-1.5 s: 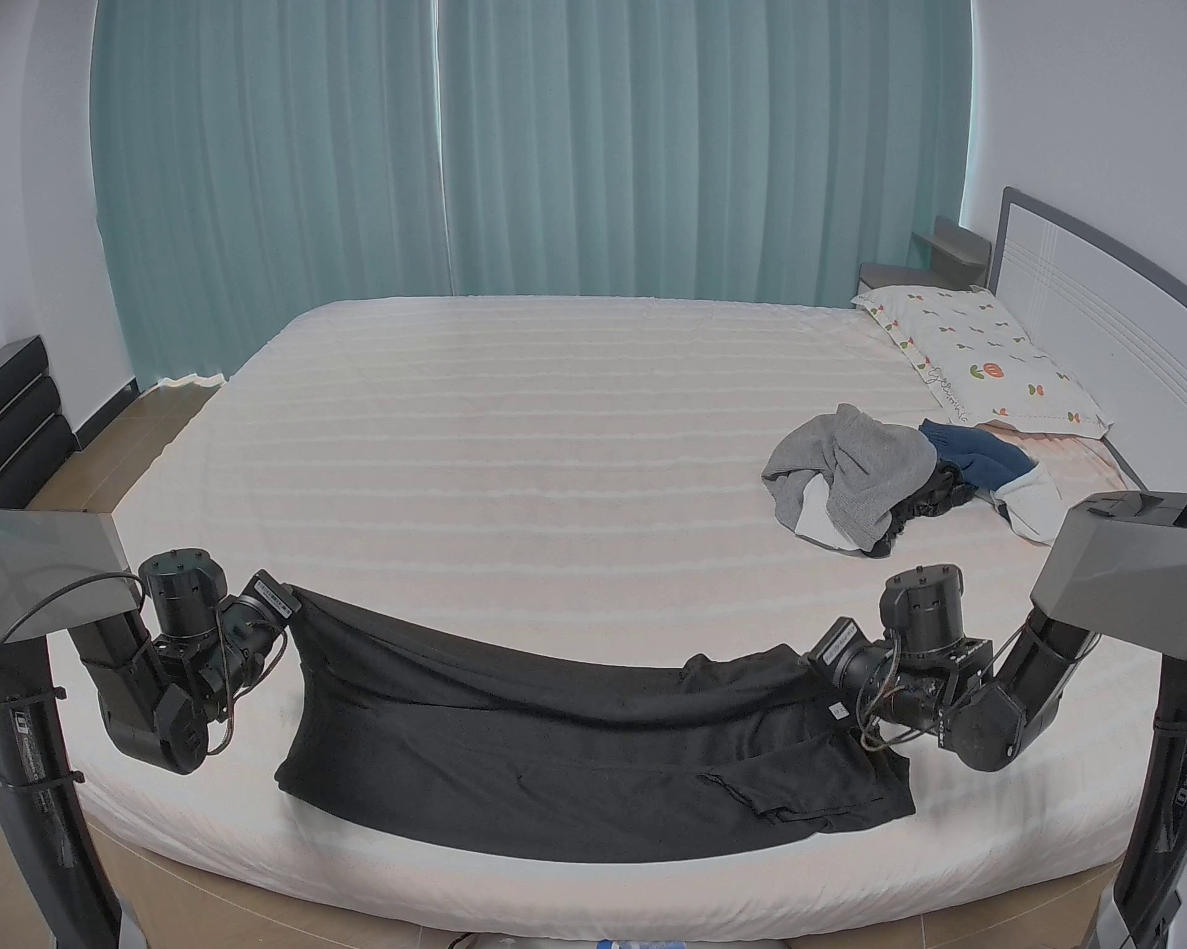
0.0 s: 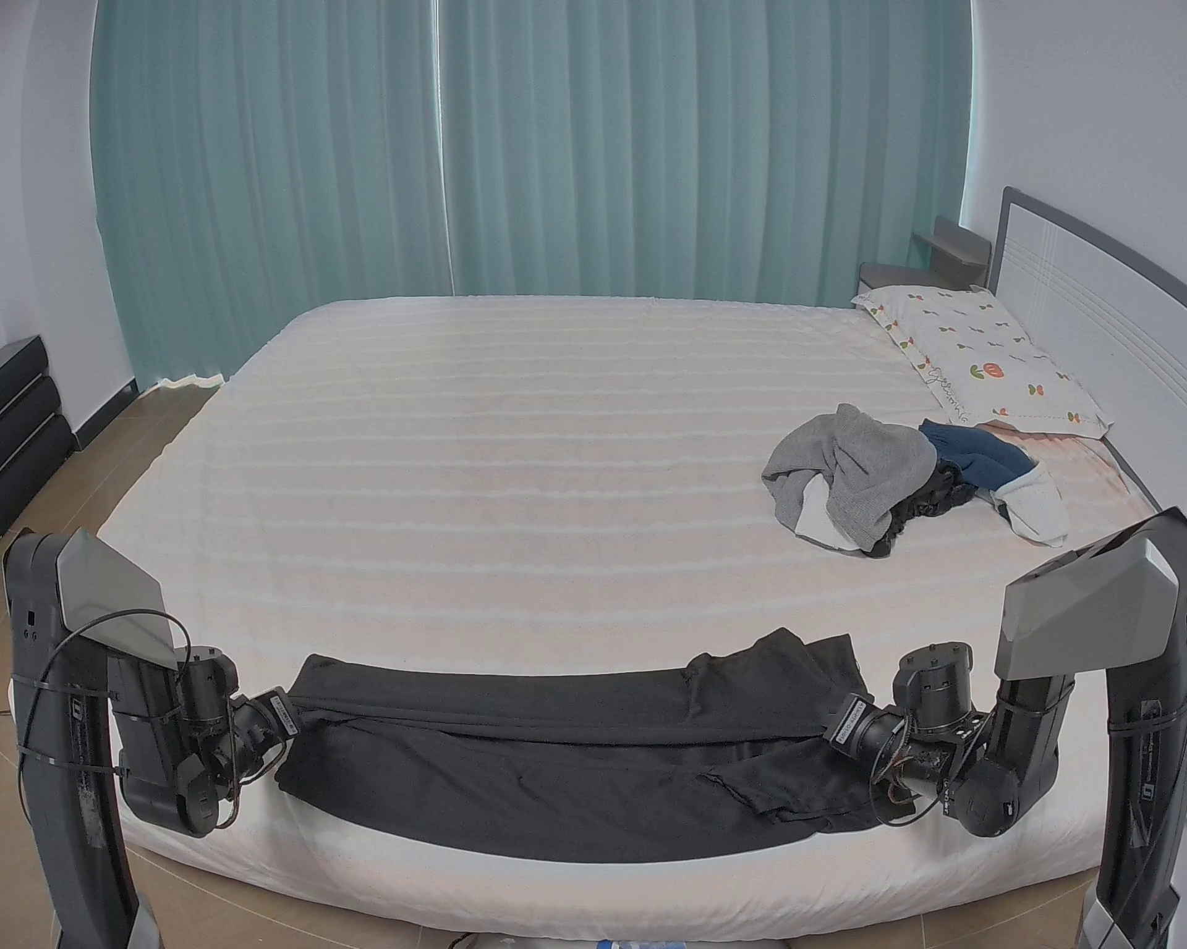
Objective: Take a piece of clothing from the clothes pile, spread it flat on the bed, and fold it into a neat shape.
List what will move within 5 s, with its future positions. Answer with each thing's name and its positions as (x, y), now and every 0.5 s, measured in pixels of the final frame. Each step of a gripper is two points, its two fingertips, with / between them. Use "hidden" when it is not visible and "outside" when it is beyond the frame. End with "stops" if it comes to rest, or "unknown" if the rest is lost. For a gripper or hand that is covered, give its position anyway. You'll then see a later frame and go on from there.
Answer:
robot's left gripper: (275, 701)/(279, 700) (262, 721)/(298, 709) (254, 695)/(308, 658) (273, 671)/(313, 622) (266, 672)/(306, 623) (269, 678)/(309, 628) (267, 677)/(307, 628) (268, 675)/(308, 626) (270, 679)/(310, 629) (271, 687)/(311, 637) (287, 686)/(331, 640)
robot's right gripper: (835, 710)/(838, 712) (815, 690)/(866, 722) (833, 652)/(881, 695) (813, 658)/(861, 699) (855, 688)/(858, 690) (869, 686)/(871, 688) (846, 659)/(888, 703) (819, 659)/(863, 701) (837, 683)/(844, 689) (864, 686)/(866, 688) (859, 679)/(882, 701)

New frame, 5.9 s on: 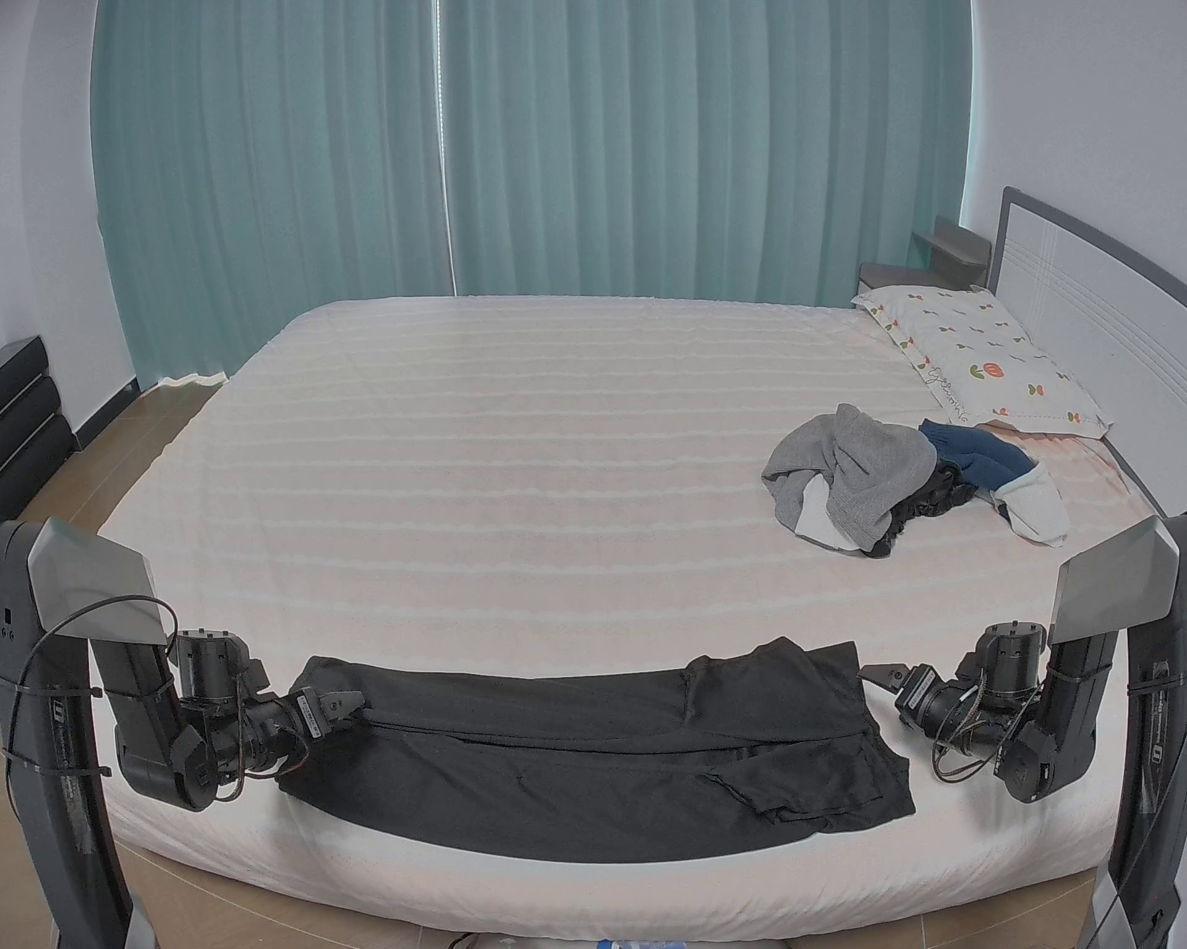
black garment: (595, 756) (595, 756) (596, 755) (599, 747) (603, 728) (601, 724) (592, 721) (560, 722) (527, 723) (495, 729) (482, 728)
robot's left gripper: (299, 721)/(358, 698) (297, 714)/(357, 692) (328, 709)/(333, 707) (325, 703)/(330, 701) (325, 700)/(330, 698) (330, 687)/(335, 685) (344, 663)/(349, 660) (386, 657)/(392, 654) (467, 642)/(473, 639) (536, 647)/(543, 645) (514, 658)/(600, 627)

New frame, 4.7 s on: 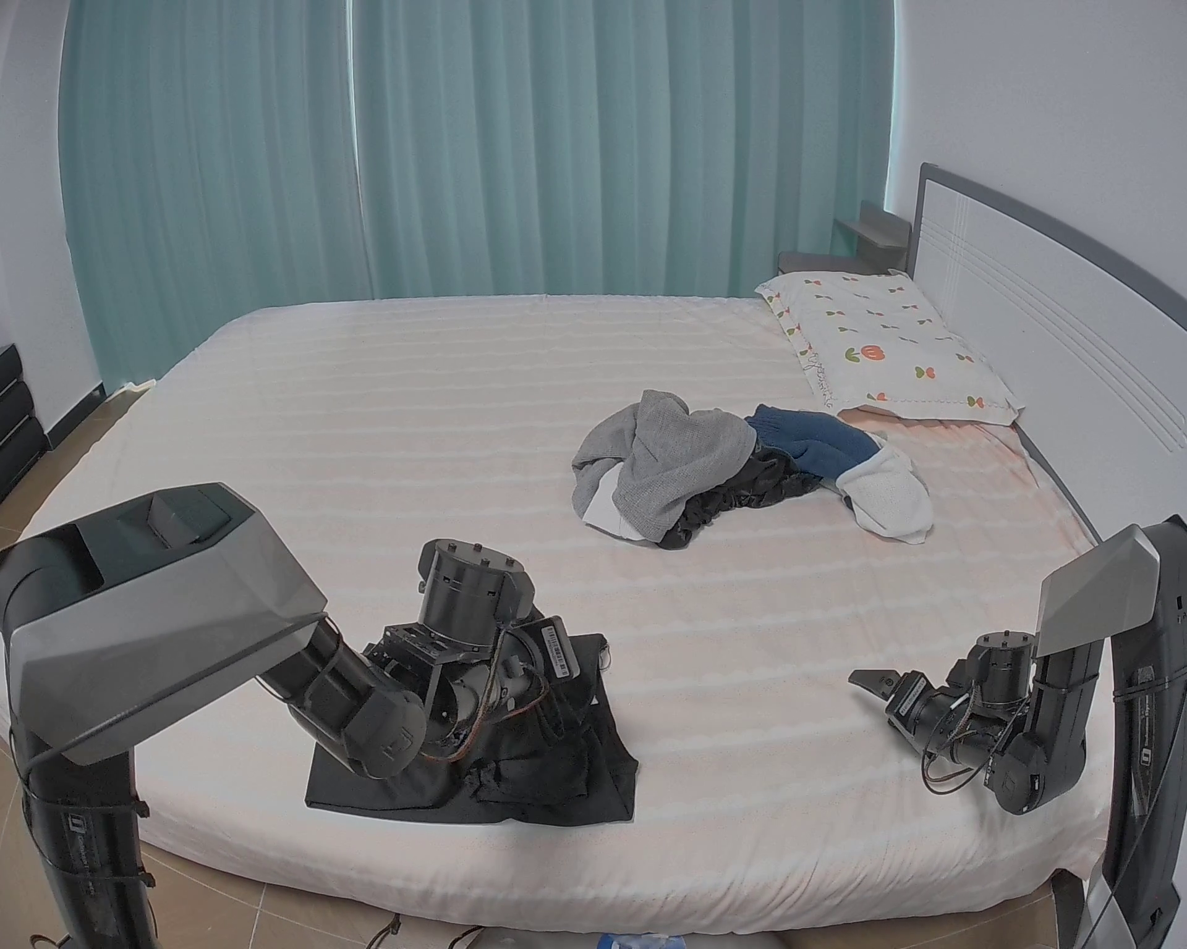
black garment: (482, 732) (482, 728) (484, 720) (503, 706) (547, 706) (596, 707) (650, 712) stops
robot's left gripper: (541, 648)/(558, 643) (493, 667)/(578, 634) (421, 705)/(483, 650) (382, 692)/(430, 631) (377, 689)/(416, 624) (381, 692)/(420, 628) stops
robot's right gripper: (860, 669)/(896, 713) (860, 669)/(896, 713) (858, 670)/(895, 713) (857, 671)/(894, 715) (855, 667)/(892, 710) (828, 644)/(867, 686) (771, 676)/(819, 708) (733, 685)/(783, 704) (720, 697)/(770, 713) (719, 686)/(746, 694) (754, 700)/(757, 701)

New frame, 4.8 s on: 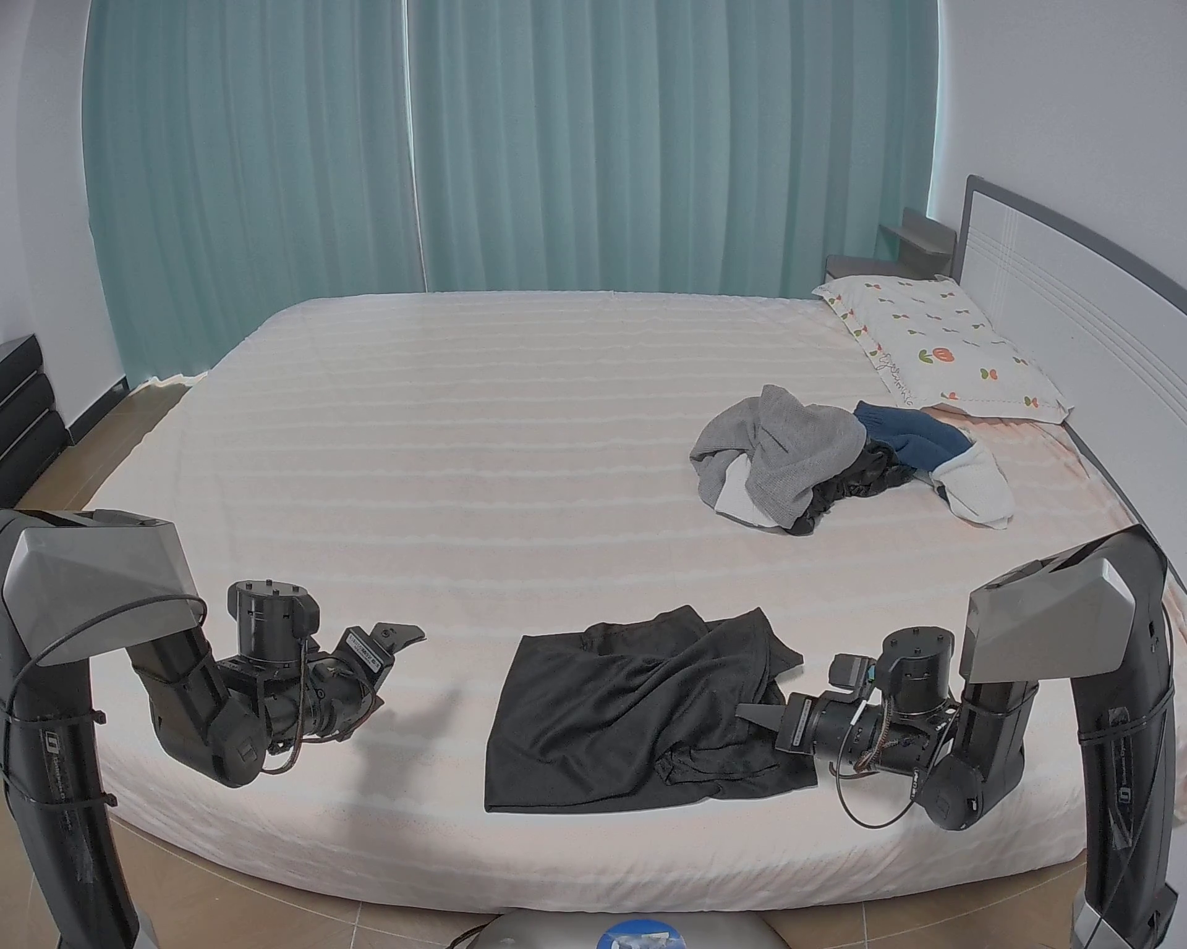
black garment: (651, 715) (653, 714) (655, 718) (657, 729) (658, 739) (658, 741) (659, 741) (660, 739) (660, 738) (659, 715) (657, 693)
robot's right gripper: (742, 699)/(745, 699) (795, 688)/(797, 689) (815, 732)/(818, 732) (793, 724)/(843, 724) (773, 624)/(815, 648) (772, 636)/(796, 650) (810, 627)/(812, 628) (813, 629)/(818, 634) (791, 652)/(831, 682) (775, 686)/(820, 707) (780, 681)/(825, 704)

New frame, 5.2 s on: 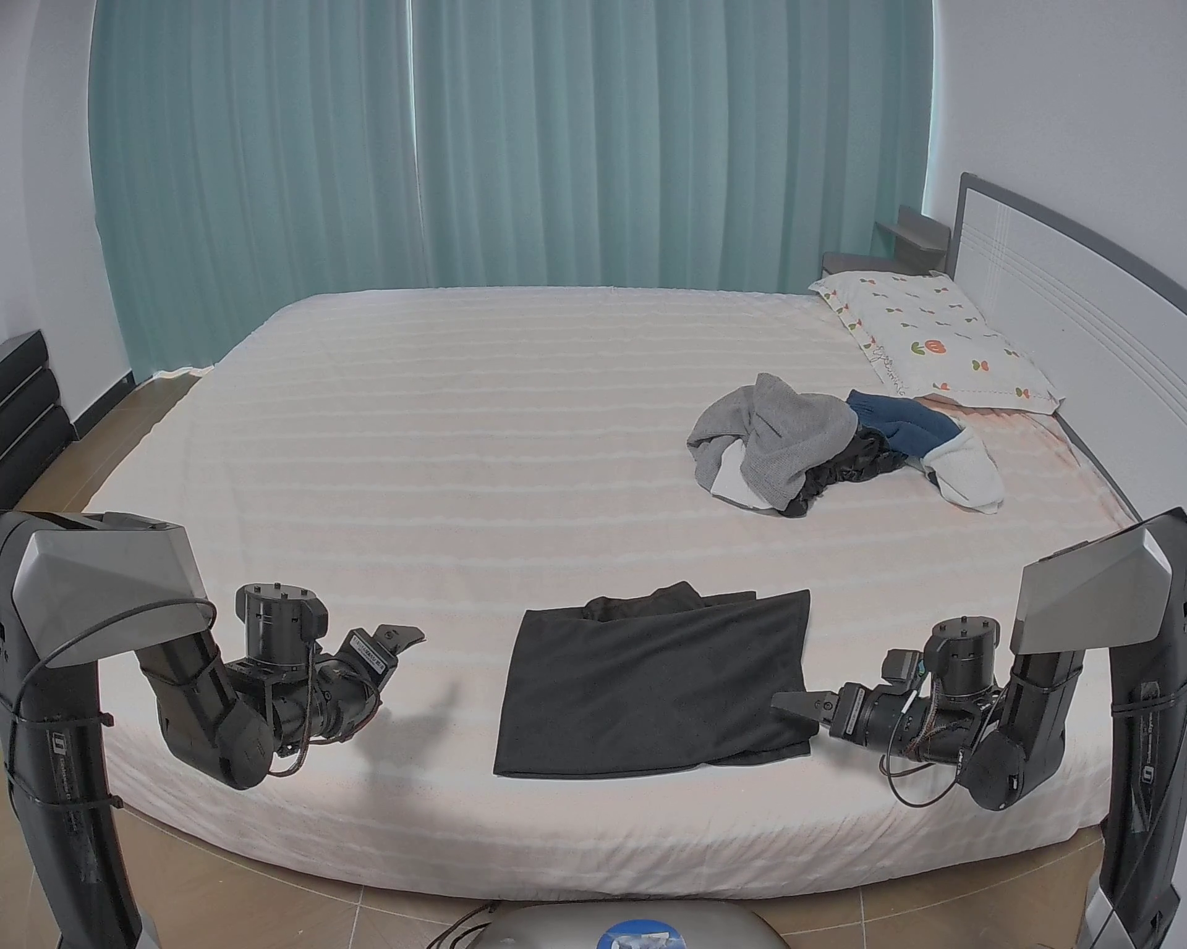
black garment: (657, 684) (660, 685) (662, 686) (662, 686) (606, 686) (581, 701) stops
robot's left gripper: (379, 700)/(420, 637) (379, 700)/(420, 637) (379, 699)/(420, 637) (380, 694)/(420, 631) (393, 693)/(435, 630) (410, 640)/(460, 586) (438, 640)/(495, 601) (438, 620)/(441, 618) (429, 624)/(432, 622) (407, 642)/(456, 602) (404, 644)/(458, 598)
robot's right gripper: (778, 689)/(819, 707) (811, 719)/(813, 720) (815, 721)/(821, 721) (808, 652)/(849, 682) (802, 630)/(834, 675) (793, 639)/(825, 682) (791, 643)/(824, 686) (790, 644)/(822, 687) (782, 643)/(815, 684) (747, 620)/(791, 659) (698, 596)/(747, 634)

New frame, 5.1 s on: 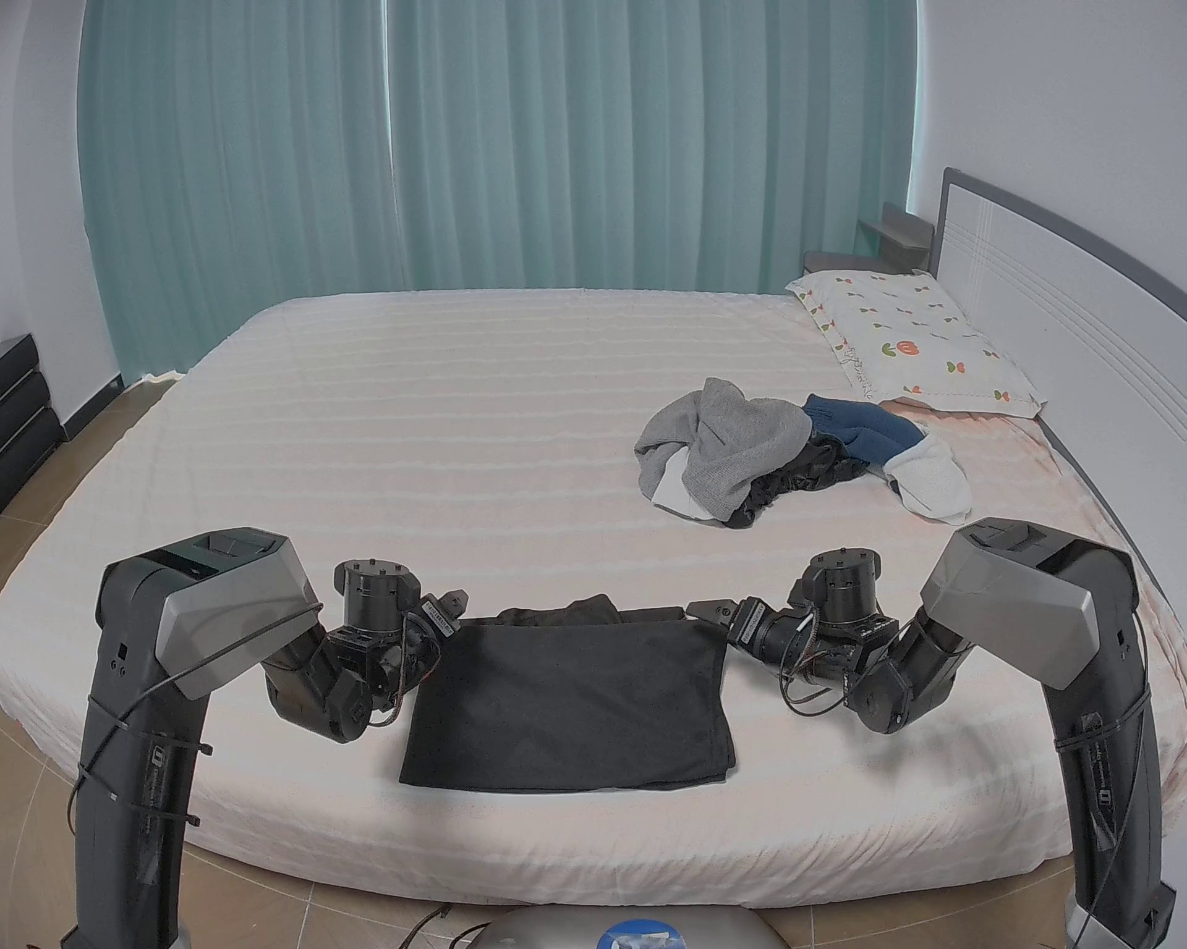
robot's left gripper: (404, 644)/(458, 598) (404, 643)/(458, 598) (408, 638)/(454, 584) (410, 659)/(463, 613) (437, 641)/(440, 638) (419, 635)/(422, 632) (406, 649)/(436, 622) (389, 654)/(441, 606) stops
robot's right gripper: (696, 598)/(744, 635) (721, 591)/(723, 593) (716, 591)/(726, 599) (702, 586)/(749, 625) (705, 582)/(748, 625) (717, 614)/(761, 656) (695, 661)/(750, 690) (675, 699)/(734, 717) (696, 725)/(706, 727) (711, 734)/(715, 735) (687, 726)/(742, 735)

